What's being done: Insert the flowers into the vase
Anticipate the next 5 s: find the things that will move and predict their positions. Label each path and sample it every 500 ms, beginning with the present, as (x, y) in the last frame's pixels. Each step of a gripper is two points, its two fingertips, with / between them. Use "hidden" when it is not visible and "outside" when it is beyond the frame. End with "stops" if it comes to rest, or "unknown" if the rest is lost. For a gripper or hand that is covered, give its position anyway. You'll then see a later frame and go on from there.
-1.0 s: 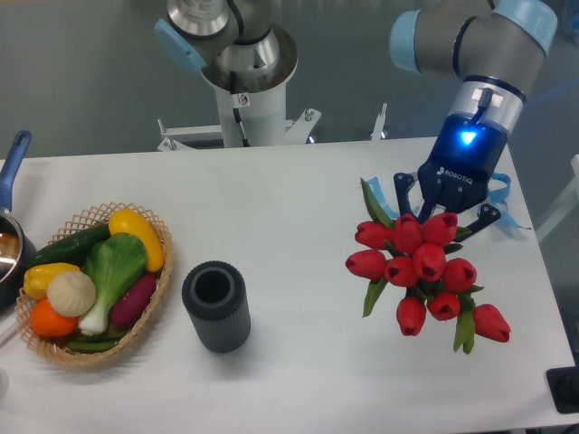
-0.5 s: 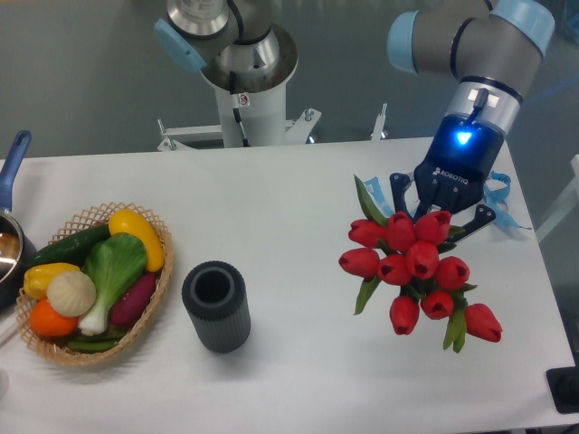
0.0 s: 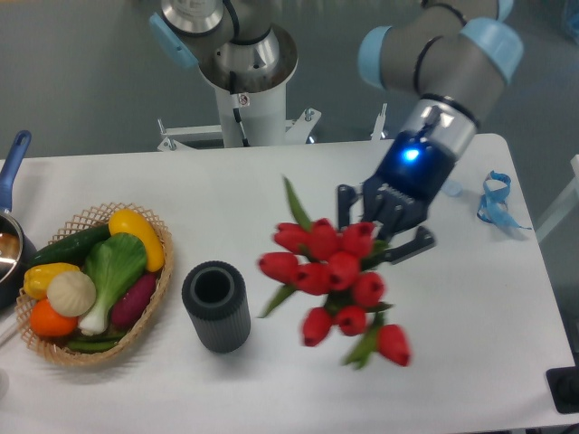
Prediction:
red tulip bouquet: (334, 278) (233, 241) (137, 222) (137, 223) (147, 235) (157, 246) (185, 261) (202, 268) (194, 278) (199, 261) (196, 256)
gripper: (354, 279)/(352, 277) (253, 268)/(252, 266) (166, 248)/(165, 246) (165, 253)/(164, 251) (177, 255)/(176, 254) (179, 265)/(177, 263) (198, 276)/(197, 274) (214, 280)/(213, 278) (229, 301)/(206, 268) (267, 290)/(231, 248) (350, 250)/(304, 221)

